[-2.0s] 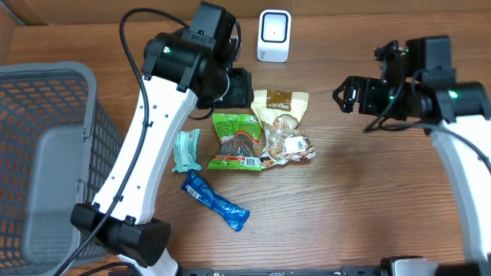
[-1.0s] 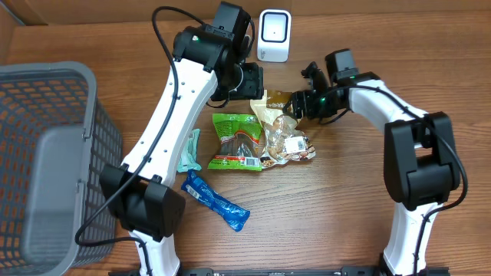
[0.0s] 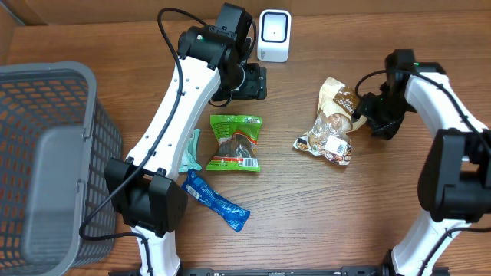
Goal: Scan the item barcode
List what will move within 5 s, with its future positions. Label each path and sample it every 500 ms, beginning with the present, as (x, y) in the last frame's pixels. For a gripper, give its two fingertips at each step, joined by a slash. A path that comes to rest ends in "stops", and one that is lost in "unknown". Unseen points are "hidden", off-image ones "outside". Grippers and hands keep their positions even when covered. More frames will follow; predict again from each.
tan and brown snack pouch: (332, 124) (336, 123) (341, 126) (353, 134) (355, 136) (355, 136) (345, 135) (347, 128) (348, 126) (346, 133) (331, 131)
robot's left gripper: (235, 94)/(263, 93) (234, 92)/(257, 88) (226, 88)/(252, 80) (225, 89)/(253, 80) (224, 89)/(253, 80) (223, 91)/(253, 81) (222, 92)/(254, 82) stops
robot's right gripper: (352, 122)/(372, 134) (328, 86)/(350, 91) (321, 110)/(335, 114) (346, 118)/(356, 126) (350, 78)/(377, 87) (381, 99)/(410, 102) (372, 140)/(372, 140) (367, 138)/(393, 161) (368, 81)/(398, 84) (338, 122)/(356, 120) (335, 125)/(350, 132)

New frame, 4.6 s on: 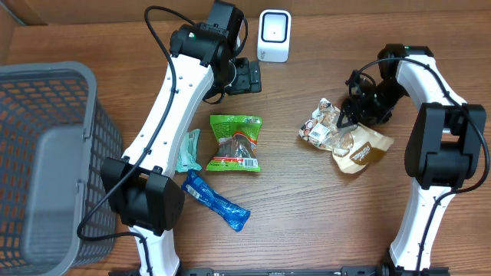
tan and brown snack pouch: (344, 137) (328, 130) (314, 124) (313, 124) (323, 123) (340, 88) (331, 48) (326, 20) (317, 11) (307, 13) (306, 12)
robot's left gripper: (219, 91)/(255, 86) (219, 91)/(255, 86) (219, 90)/(256, 84) (218, 89)/(254, 84) (216, 88)/(253, 83) (209, 90)/(247, 88) (185, 69)/(226, 65) stops
robot's right gripper: (339, 127)/(357, 126) (327, 122)/(345, 129) (312, 97)/(336, 98) (301, 112)/(320, 107) (316, 120)/(318, 120) (334, 64)/(337, 63) (322, 17)/(325, 16) outside outside (285, 4)/(286, 2) (283, 0)/outside

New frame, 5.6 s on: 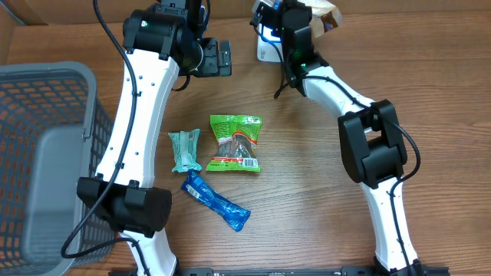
tan and brown snack pouch: (309, 12) (307, 18) (307, 29) (345, 78) (377, 111) (383, 132) (377, 137) (372, 143) stops
robot's right gripper: outside (285, 3)/(286, 1) (284, 20)/(285, 19) (341, 61)/(343, 61) (381, 89)/(383, 90) (386, 115)/(388, 116) (369, 106)/(394, 123) (286, 89)/(310, 96) (234, 140)/(258, 147) (229, 137)/(252, 145) (241, 140)/(241, 140)

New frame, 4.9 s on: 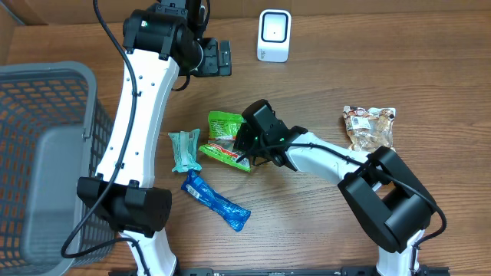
green snack bag: (229, 140) (257, 117) (278, 116) (297, 117) (298, 117) (294, 119) (288, 123) (282, 127) (282, 127) (283, 129) (287, 128)
robot's right gripper: (240, 141)/(240, 141) (267, 109)/(267, 109) (296, 83)/(298, 84) (284, 85)/(318, 71) (301, 97)/(326, 83) (301, 113)/(320, 105) (298, 126)/(315, 130) (285, 126)/(309, 129) (285, 128)/(304, 127) (292, 129)/(293, 129) (296, 134)/(297, 135)

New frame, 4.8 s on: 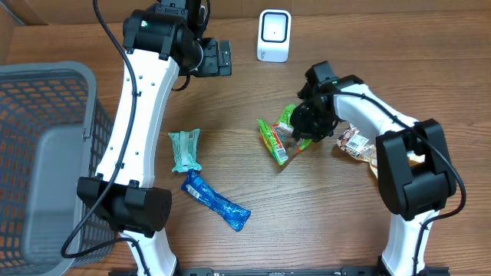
green snack bag: (285, 133) (289, 117) (293, 105) (298, 98) (299, 97) (298, 98) (313, 87) (340, 69) (322, 86) (308, 98) (308, 98)
robot's right gripper: (296, 137)/(297, 137) (295, 121)/(296, 121) (311, 98)/(312, 98) (316, 95)/(316, 95) (317, 93)/(317, 93) (316, 90)/(316, 90) (323, 98)/(323, 98) (350, 74)/(350, 74) (321, 84)/(322, 84) (287, 107)/(309, 84) (320, 71)/(351, 69)

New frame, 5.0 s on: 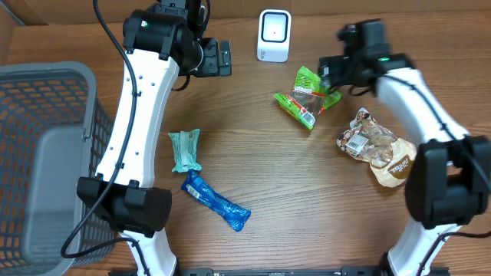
green snack bag: (308, 98) (308, 98) (301, 103) (282, 111) (288, 65) (301, 21) (291, 8) (273, 4) (265, 3) (260, 2) (256, 1)
robot's right gripper: (320, 71)/(351, 69) (303, 87)/(327, 78) (300, 102)/(318, 95) (293, 108)/(294, 108) (318, 73)/(318, 73) (312, 3)/(312, 3) (283, 1)/(283, 1) (281, 1)/(281, 1) outside (268, 1)/(268, 1) outside

